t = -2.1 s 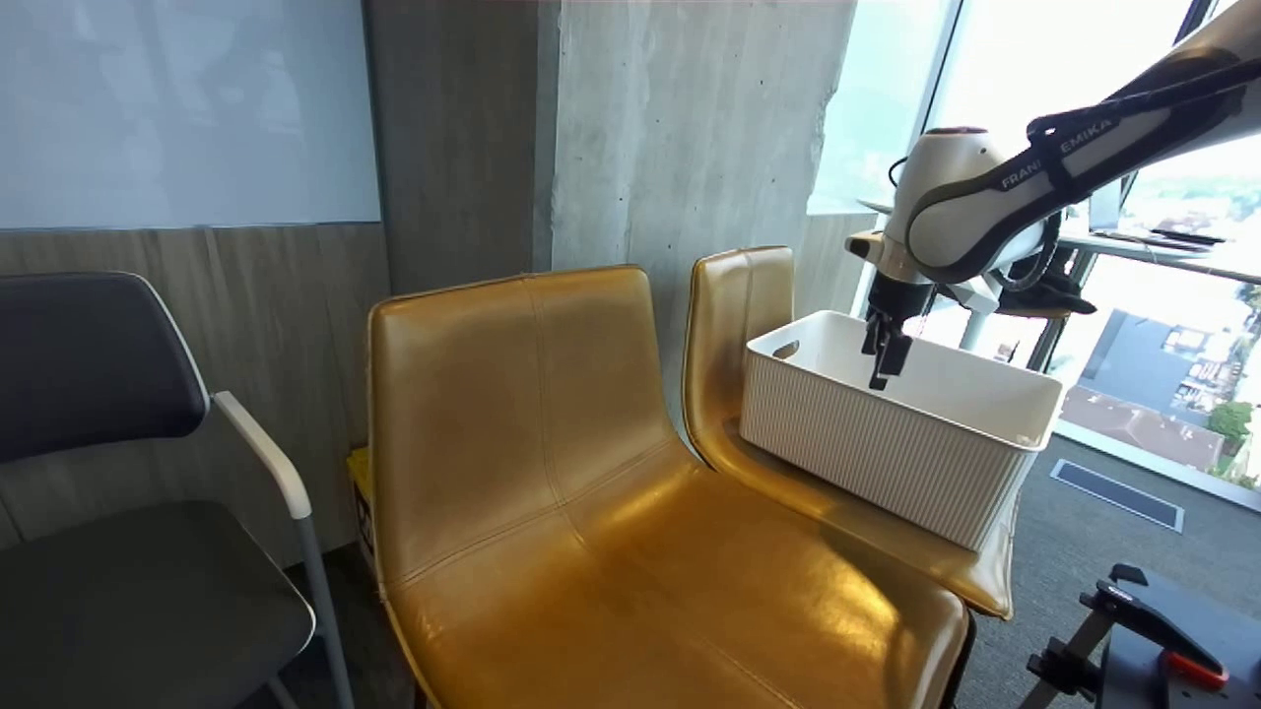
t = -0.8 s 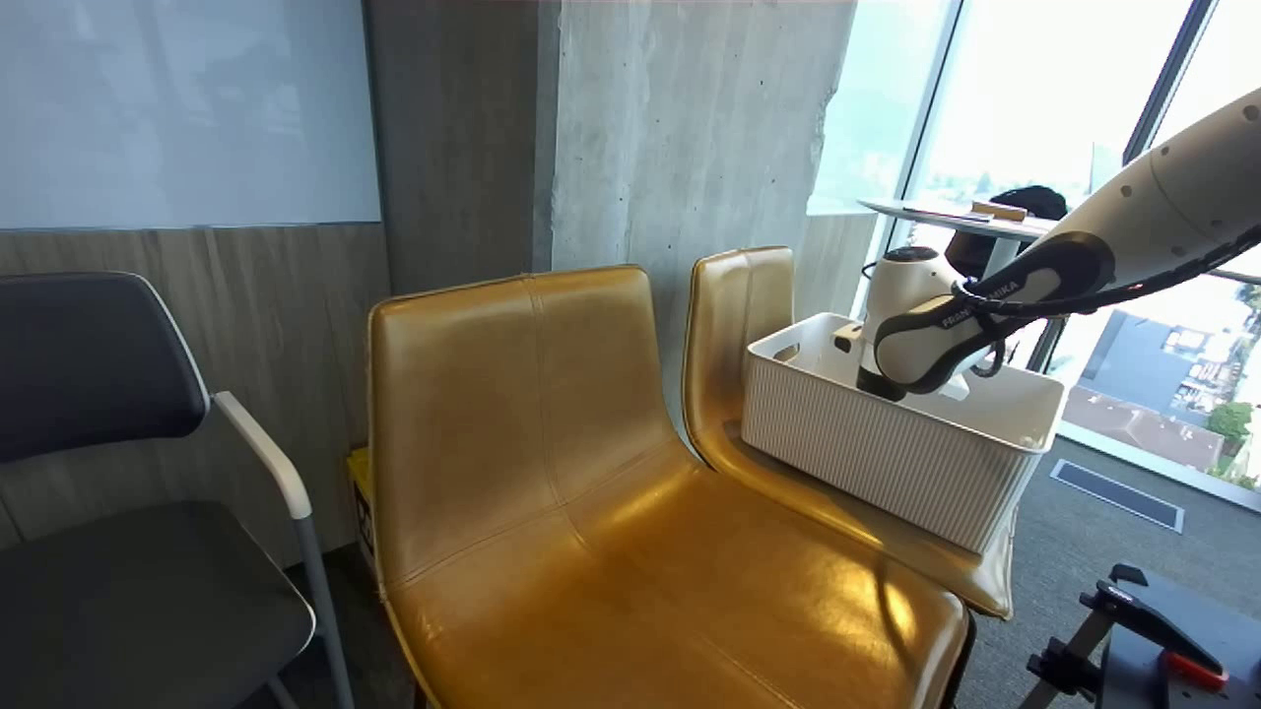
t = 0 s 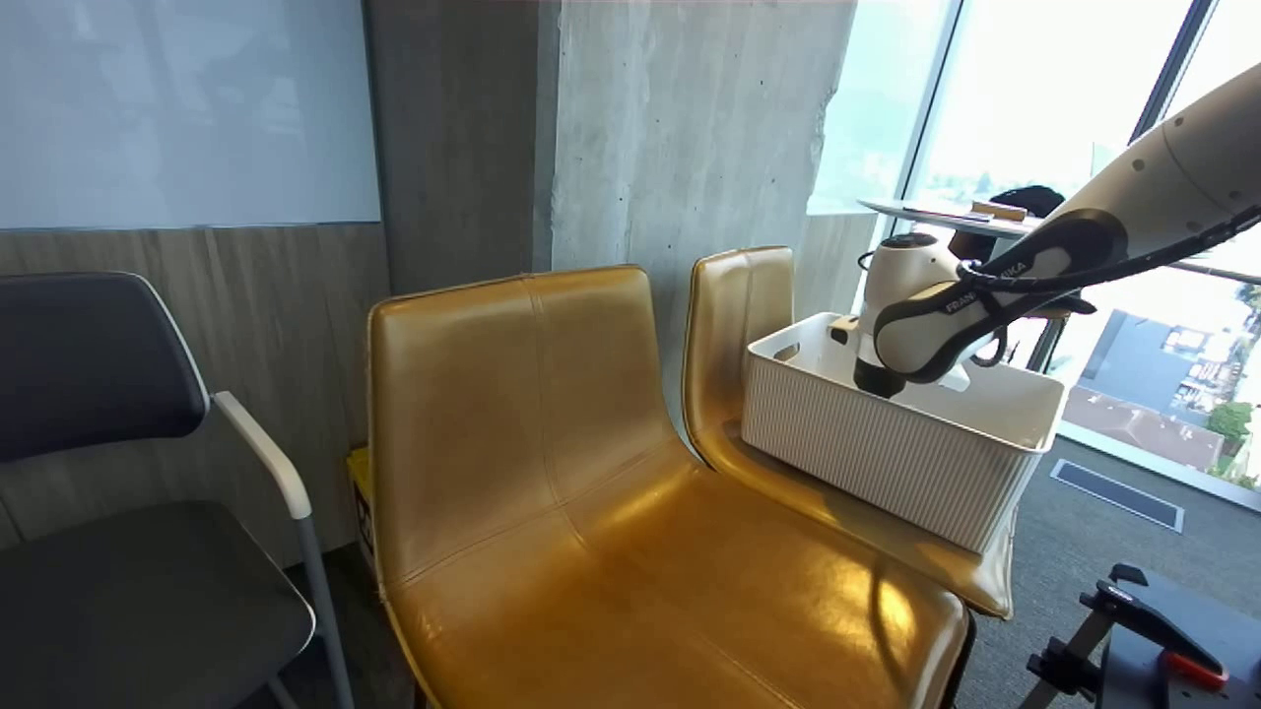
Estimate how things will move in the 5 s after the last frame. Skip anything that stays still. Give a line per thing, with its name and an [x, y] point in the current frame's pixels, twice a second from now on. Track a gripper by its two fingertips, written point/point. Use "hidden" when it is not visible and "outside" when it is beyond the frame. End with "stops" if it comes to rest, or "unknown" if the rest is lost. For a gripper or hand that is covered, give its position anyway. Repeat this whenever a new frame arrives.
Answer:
white braided rope: hidden hidden [826, 325] [801, 227] [733, 166] [645, 218] [554, 290] [631, 292] [654, 325] [676, 358] [691, 396]
thin frayed white cord: hidden hidden [877, 297] [853, 139] [785, 30] [722, 16] [695, 34] [691, 59] [715, 120] [740, 180] [755, 245]
thick twisted white rope: hidden hidden [851, 358] [825, 284] [779, 277] [744, 437] [725, 465] stops
gripper: [867, 443]/[867, 443] [857, 398]/[857, 398] [855, 290]/[855, 290] [826, 136]/[826, 136] outside outside outside [653, 25]/[653, 25] [725, 106]/[725, 106] [745, 158]/[745, 158] [742, 218]/[742, 218]

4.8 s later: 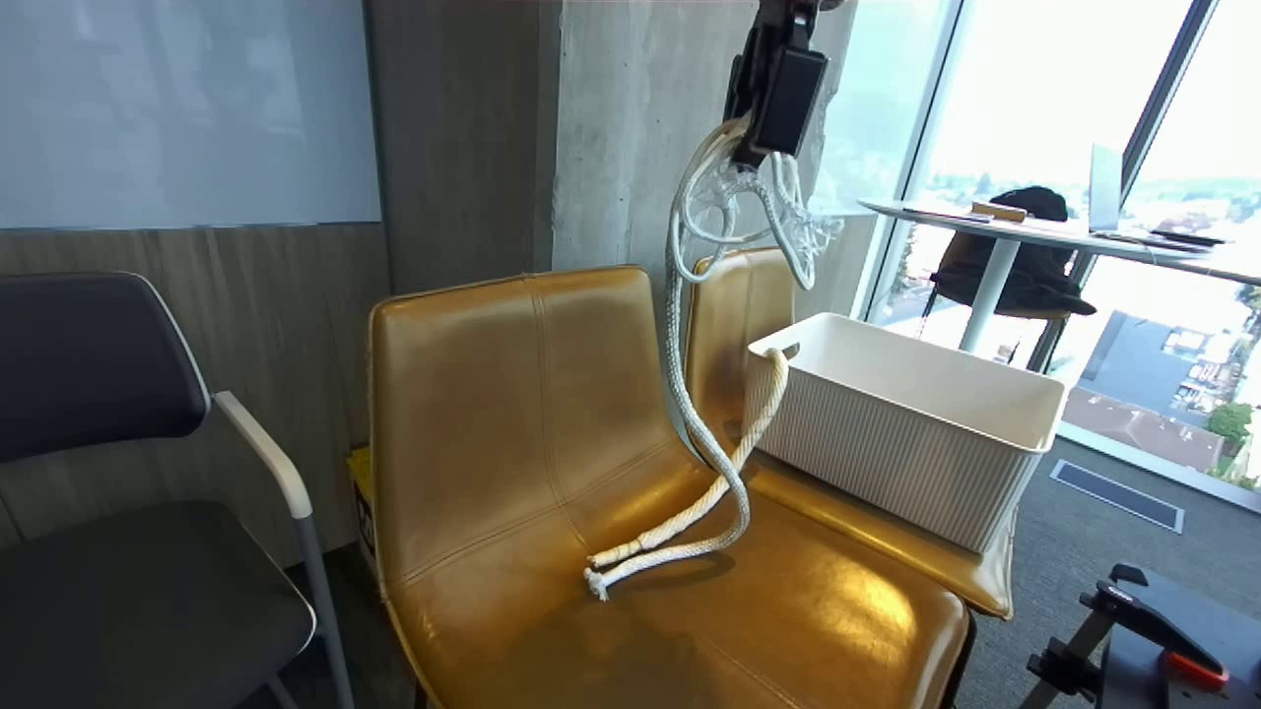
white braided rope: [690, 378] [688, 426] [674, 495] [661, 561] [648, 626] stops
thin frayed white cord: [755, 217] [751, 294] [732, 394] [697, 494] [660, 593] stops
thick twisted white rope: [725, 465] [725, 465] [725, 465] [723, 464] [721, 463] [721, 463] [721, 463] [721, 463] [721, 461] [721, 449] [713, 418]
gripper: [740, 189]/[740, 189] [740, 267]/[740, 267] [735, 343]/[739, 349] [733, 336]/[753, 363] [744, 305]/[778, 341] [751, 308]/[803, 346] [746, 364]/[804, 399] [747, 373]/[802, 403] [760, 392]/[785, 406] [776, 390]/[783, 393] [750, 330]/[756, 334]

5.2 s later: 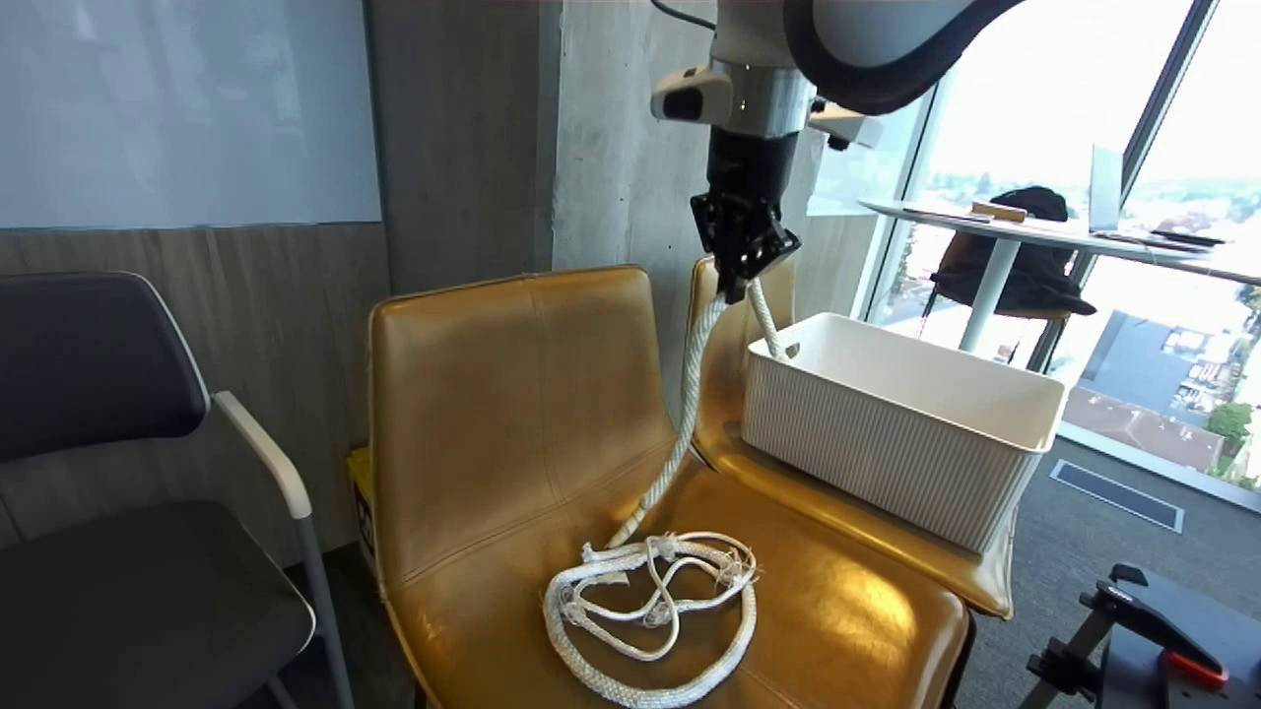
thick twisted white rope: [701, 392] [594, 358] [552, 414] [666, 436] [686, 490] [681, 583] stops
gripper: [729, 297]/[735, 301] [648, 194]/[656, 200] [603, 235]/[612, 242] [710, 306]/[717, 311] [726, 345]/[737, 355] [713, 325]/[754, 363] [760, 279]/[803, 319] [852, 265]/[886, 297] [888, 269]/[919, 299] [887, 282]/[918, 312] [903, 334]/[931, 363]

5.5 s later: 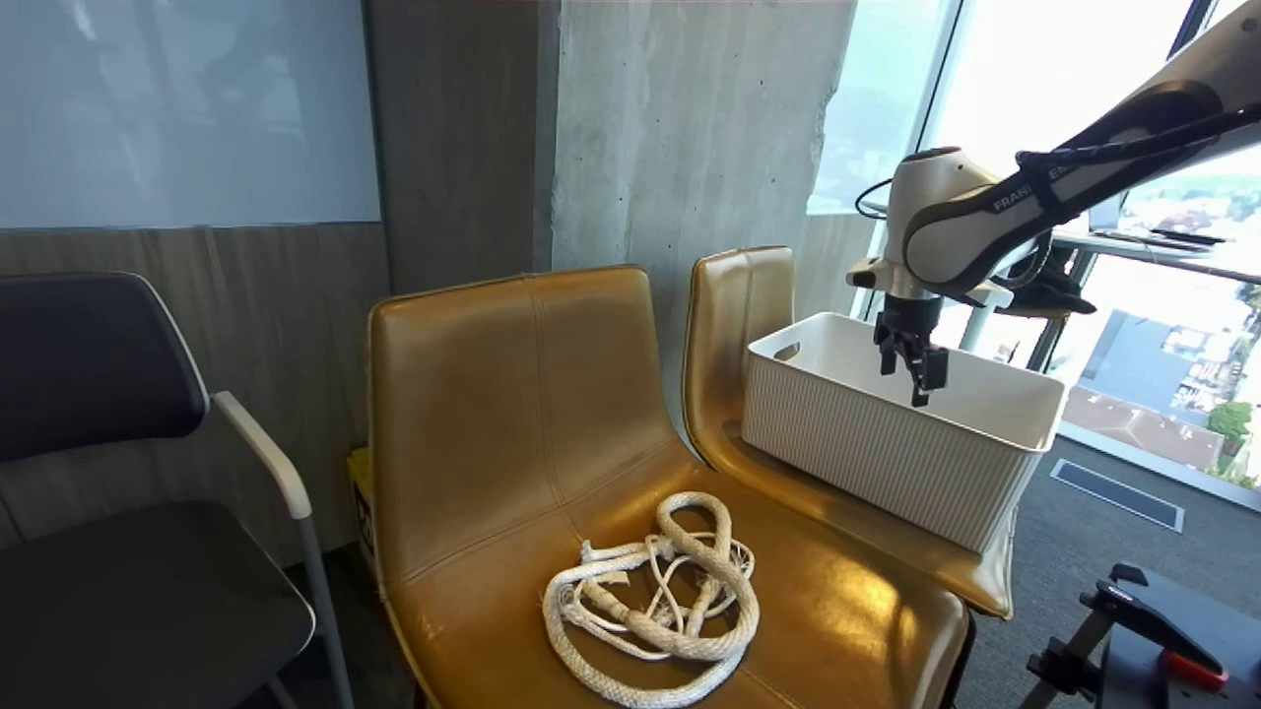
thin white cable: hidden hidden hidden hidden hidden hidden hidden [792, 349] [767, 331] [686, 334] [612, 436]
gripper: [890, 374]/[920, 403] [884, 390]/[920, 420] [880, 426]/[919, 458] [889, 445]/[919, 472] [898, 457]/[904, 463] [895, 456]/[895, 456] [873, 420]/[873, 420] [823, 332]/[823, 332] [755, 283]/[755, 283] [671, 232]/[671, 232] [558, 303]/[558, 303]

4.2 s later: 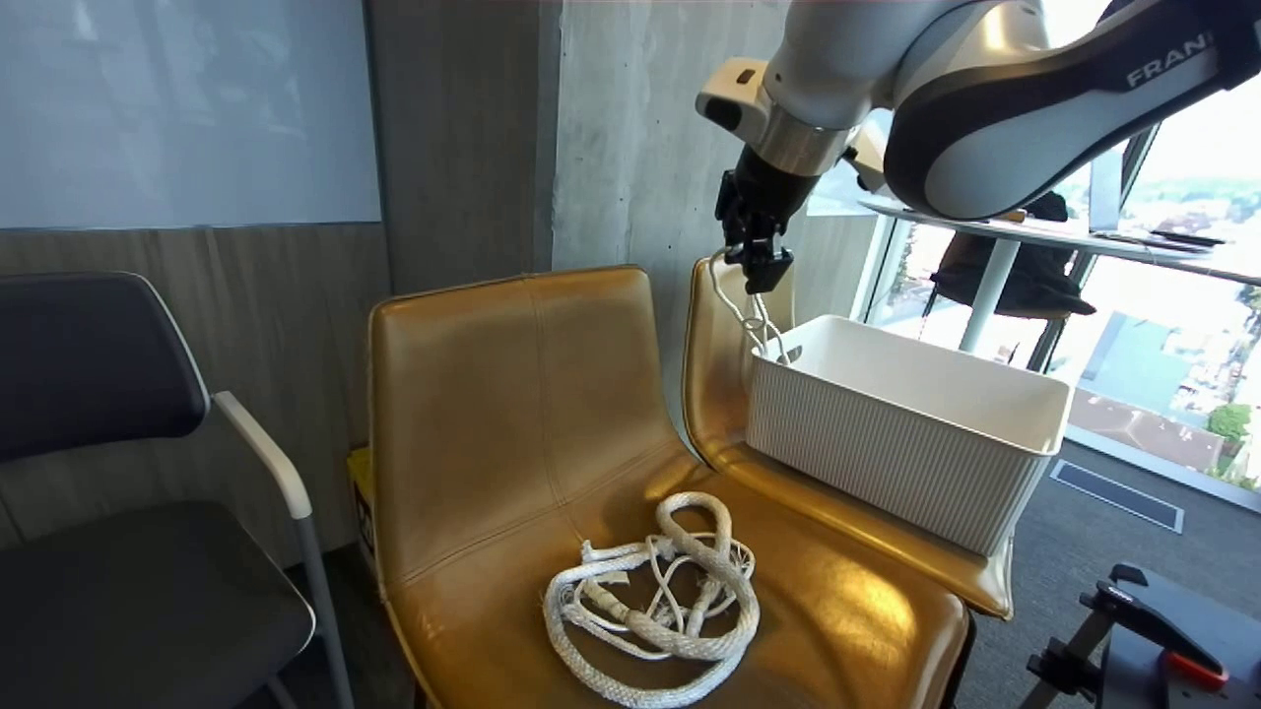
thin white cable: [753, 321] [642, 343] [595, 504] [615, 596] [591, 502] [612, 392] [652, 297] [694, 303] [742, 290] [742, 288] [736, 302]
gripper: [730, 266]/[730, 266] [616, 224]/[616, 224] [578, 391]/[578, 391] [621, 519]/[621, 519] [588, 425]/[588, 425] [646, 98]/[646, 98] outside outside outside outside outside

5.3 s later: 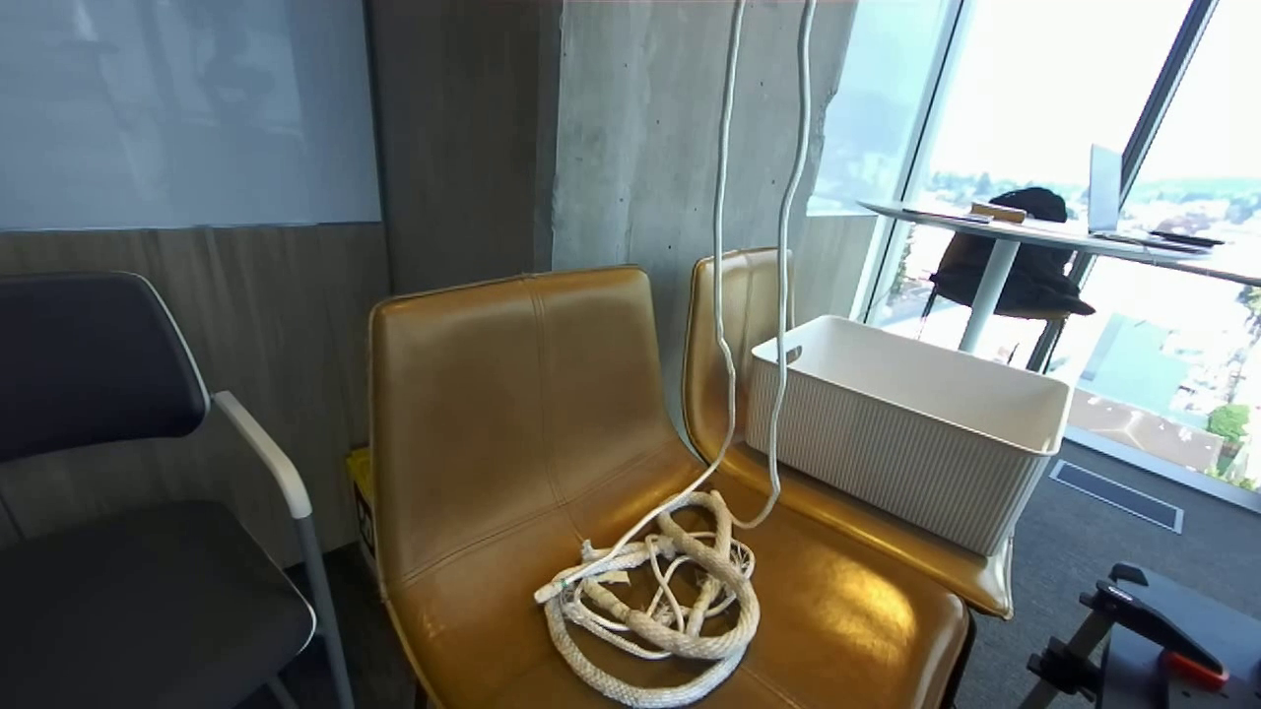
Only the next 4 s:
thin white cable: [733, 315] [734, 385] [717, 455] [695, 529] [682, 573] stops
gripper: outside [794, 137]/[794, 137] [767, 209]/[767, 209] [735, 286]/[719, 311] [765, 275]/[744, 321] [820, 293]/[839, 332] [857, 270]/[905, 299] [877, 291]/[937, 314] [875, 291]/[935, 314]

